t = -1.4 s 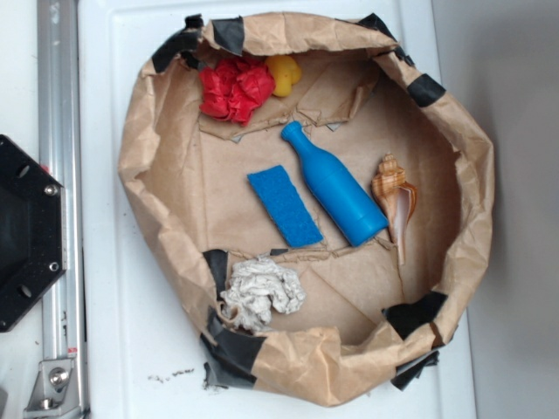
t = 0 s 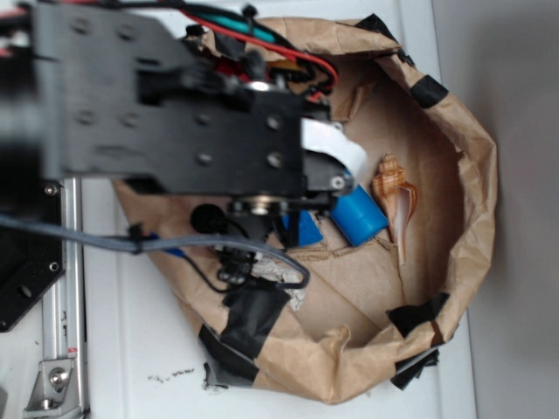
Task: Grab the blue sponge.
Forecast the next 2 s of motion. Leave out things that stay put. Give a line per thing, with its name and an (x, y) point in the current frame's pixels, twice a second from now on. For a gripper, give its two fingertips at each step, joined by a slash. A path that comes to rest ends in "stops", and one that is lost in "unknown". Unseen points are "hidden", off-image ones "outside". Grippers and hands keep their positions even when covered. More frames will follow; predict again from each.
blue plastic bottle: (337, 187) (337, 187) (348, 185) (357, 183) (362, 182)
crumpled white paper: (262, 292) (264, 297) (266, 299) (269, 301) (273, 301)
black robot gripper: (262, 135)/(262, 214) (280, 164)/(273, 243) (301, 182)/(278, 260) (314, 183)/(289, 260) (316, 182)/(293, 259)

